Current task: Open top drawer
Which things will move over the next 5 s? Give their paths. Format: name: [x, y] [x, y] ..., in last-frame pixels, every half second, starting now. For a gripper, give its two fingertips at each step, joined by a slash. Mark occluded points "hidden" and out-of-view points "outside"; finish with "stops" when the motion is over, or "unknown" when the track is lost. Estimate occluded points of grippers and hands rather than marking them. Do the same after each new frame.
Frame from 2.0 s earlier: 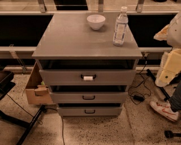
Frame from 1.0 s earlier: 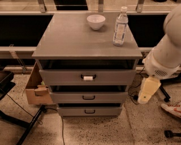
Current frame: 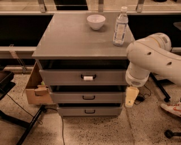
grey drawer with white-taped handle: [88, 73] [88, 73] [88, 73] [88, 73] [88, 73] [88, 73] [88, 75] [88, 76] [88, 79] stops
robot gripper with yellow fingers: [129, 106]/[128, 104] [124, 102]/[123, 99] [120, 98]/[119, 95] [116, 94]/[115, 92] [115, 93]/[115, 90] [115, 90]/[115, 88] [117, 85]/[116, 82] [119, 83]/[118, 81] [119, 86]/[118, 84] [119, 89]/[118, 86] [118, 97]/[117, 94]

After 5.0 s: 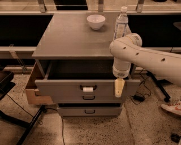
grey drawer with white-taped handle: [88, 79] [88, 79] [87, 80] [87, 85] [87, 89] [87, 88] [87, 87] [87, 88] [87, 90] [87, 93] [87, 95]
robot gripper with yellow fingers: [118, 97]/[117, 94] [120, 105]/[120, 102] [123, 110]/[122, 101] [126, 108]/[125, 100] [128, 108]/[127, 103] [127, 109]/[126, 105] [125, 116]/[124, 113] [129, 119]/[127, 112] [132, 122]/[130, 112] [134, 116]/[132, 111] [135, 120]/[133, 115]

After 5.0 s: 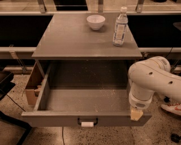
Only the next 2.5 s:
robot gripper with yellow fingers: [135, 120]/[133, 115] [135, 120]/[133, 115] [135, 120]/[133, 115] [134, 129]/[133, 125] [136, 131]/[135, 128] [138, 131]/[137, 127]

